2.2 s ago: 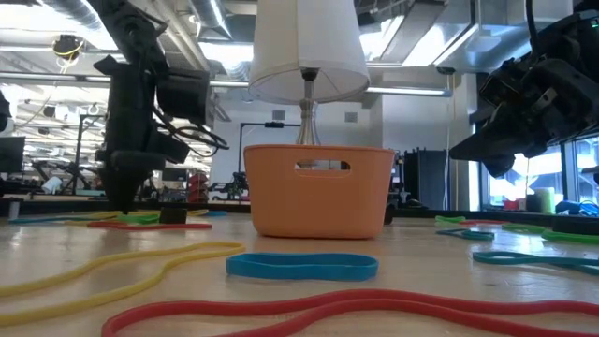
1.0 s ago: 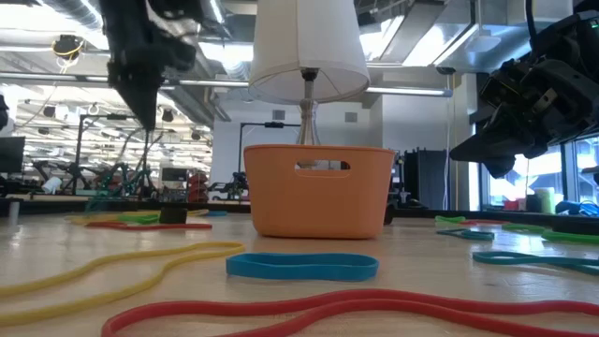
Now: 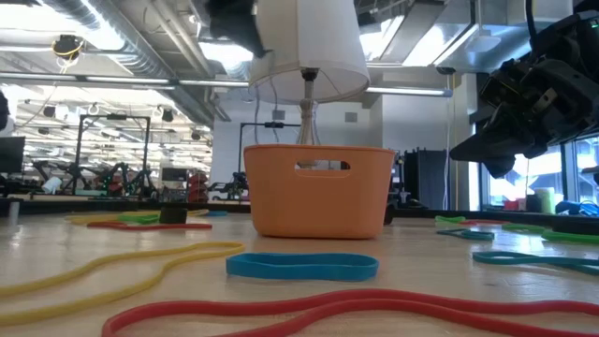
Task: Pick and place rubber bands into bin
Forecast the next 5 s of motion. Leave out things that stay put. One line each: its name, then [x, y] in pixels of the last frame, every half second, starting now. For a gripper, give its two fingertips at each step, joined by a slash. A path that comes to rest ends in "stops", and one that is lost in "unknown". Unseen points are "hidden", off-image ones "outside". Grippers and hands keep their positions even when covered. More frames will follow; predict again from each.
long teal rubber band: [281, 109] [302, 150] hidden hidden hidden hidden hidden hidden hidden hidden hidden
robot's left gripper: [265, 57]/[265, 57] [310, 105]/[310, 105] [320, 187]/[320, 187] [315, 226]/[315, 226] [314, 226]/[315, 226] [317, 207]/[321, 206] [294, 150]/[296, 149] [227, 120]/[227, 119] [189, 137]/[189, 137] [186, 146]/[186, 146] [186, 146]/[186, 146]
robot's right gripper: [450, 154]/[450, 155] [450, 154]/[450, 156] [450, 154]/[450, 156] [450, 154]/[450, 155] [450, 154]/[450, 155] [450, 154]/[450, 156] [452, 159]/[451, 160] [454, 162]/[453, 163] [431, 134]/[431, 136] [385, 150]/[393, 154] [376, 208]/[390, 209]

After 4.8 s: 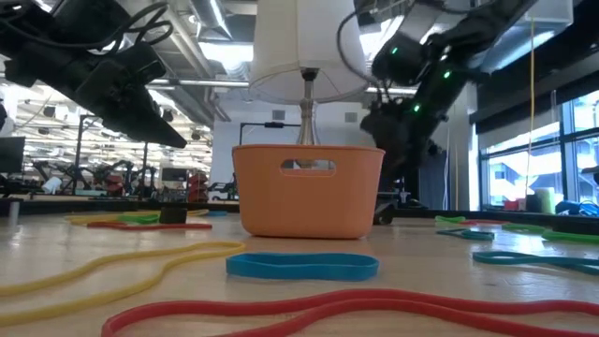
wide black rubber band: [382, 215] [384, 216] [393, 217] [391, 156] hidden hidden hidden hidden hidden hidden hidden
robot's left gripper: [186, 146]/[186, 146] [187, 145]/[187, 145] [188, 144]/[188, 144] [188, 144]/[188, 144] [191, 142]/[191, 142] [196, 122]/[196, 122] stops
robot's right gripper: [371, 185]/[383, 187] [380, 221]/[392, 222] [396, 212]/[396, 212] [396, 143]/[396, 143] [346, 81]/[346, 81] [308, 145]/[309, 145] [299, 195]/[299, 195] [299, 214]/[301, 214] [297, 182]/[302, 186] [334, 130]/[337, 135] [426, 111]/[425, 121]

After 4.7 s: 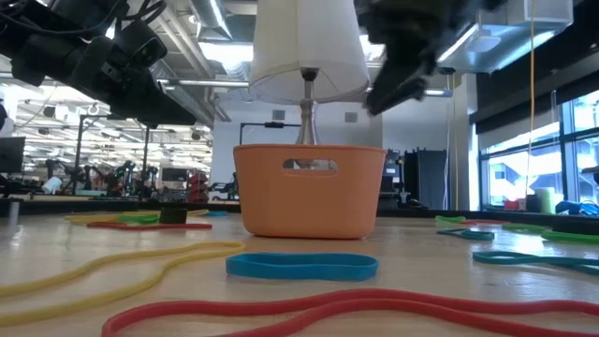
long yellow rubber band: [107, 278] [107, 278] [107, 278] [107, 278] [107, 278] [107, 278] [107, 278] [111, 269] [119, 253] [159, 195] [243, 140]
robot's left gripper: [196, 122]/[196, 122] [200, 114]/[200, 114] [223, 94]/[223, 94] [258, 69]/[255, 68] [242, 163]/[223, 163] [174, 228]/[164, 232] [163, 258]/[166, 263] [149, 284]/[149, 285] [161, 194]/[161, 194] [194, 75]/[194, 75] [258, 4]/[258, 4]
robot's right gripper: [370, 105]/[372, 114] [444, 134]/[441, 144] [463, 158]/[459, 165] stops

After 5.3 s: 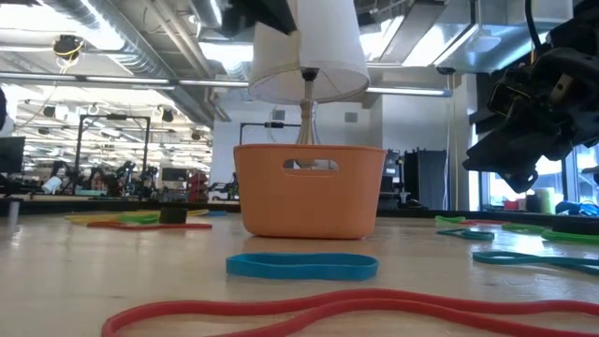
robot's left gripper: [293, 33]/[293, 33] [313, 126]/[313, 126] [310, 197]/[310, 197] [302, 186]/[306, 185] [299, 107]/[299, 107] [262, 121]/[262, 121] [189, 149]/[189, 149] [181, 145]/[181, 145] [194, 142]/[194, 142] stops
robot's right gripper: [467, 156]/[463, 166] [467, 155]/[462, 164] [466, 154]/[461, 162] [466, 154]/[461, 162] [466, 154]/[461, 162] [461, 152]/[456, 158] [445, 115]/[445, 115] [499, 141]/[498, 141] [513, 240]/[500, 232] [482, 246]/[471, 240] [518, 288]/[504, 281]

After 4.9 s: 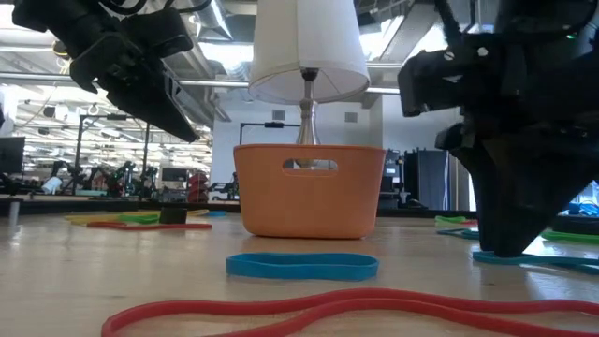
long teal rubber band: [547, 262] [542, 245] [526, 163] [423, 51] [366, 82] [331, 168] hidden hidden hidden hidden hidden
robot's left gripper: [196, 141]/[195, 141] [197, 141]/[196, 141] [197, 140]/[197, 140] [197, 140]/[196, 139] [198, 139]/[197, 139] [197, 139]/[197, 139] [198, 139]/[197, 139] [198, 139]/[197, 139] [196, 139]/[196, 139] [166, 132]/[164, 131] [150, 195]/[138, 193]
robot's right gripper: [506, 271]/[492, 263] [513, 262]/[512, 262] [469, 88]/[469, 88] outside [318, 31]/[318, 31] [324, 138]/[324, 138] [314, 160]/[315, 161] [321, 139]/[322, 141] [412, 92]/[412, 93] [464, 149]/[463, 150] [459, 138]/[459, 139]

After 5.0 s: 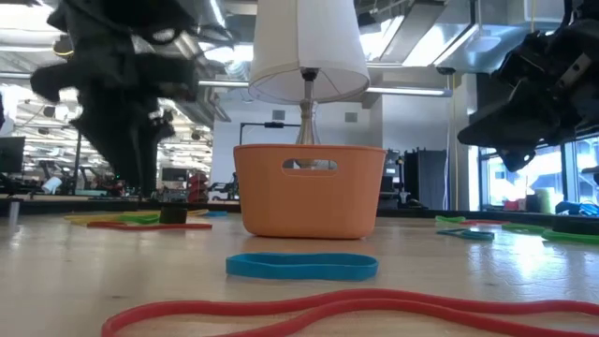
long red rubber band: [149, 226] [150, 226] [152, 217] [214, 175] [314, 134] hidden hidden hidden hidden hidden hidden
robot's left gripper: [150, 195]/[138, 193] [136, 240]/[123, 246] [137, 227]/[137, 228] [204, 100]/[204, 100] [299, 115]/[299, 115] [301, 215]/[301, 215] [304, 221]/[304, 222] [307, 162]/[308, 160] [247, 119]/[247, 119] [171, 147]/[171, 147] [162, 156]/[162, 156]
robot's right gripper: [459, 138]/[459, 139] [459, 136]/[458, 137] [459, 136]/[458, 137] [459, 136]/[458, 138] [459, 136]/[458, 137] [459, 136]/[458, 138] [459, 136]/[458, 138] [459, 138]/[458, 140] [460, 140]/[459, 141] [450, 142]/[450, 143] [393, 110]/[394, 111]

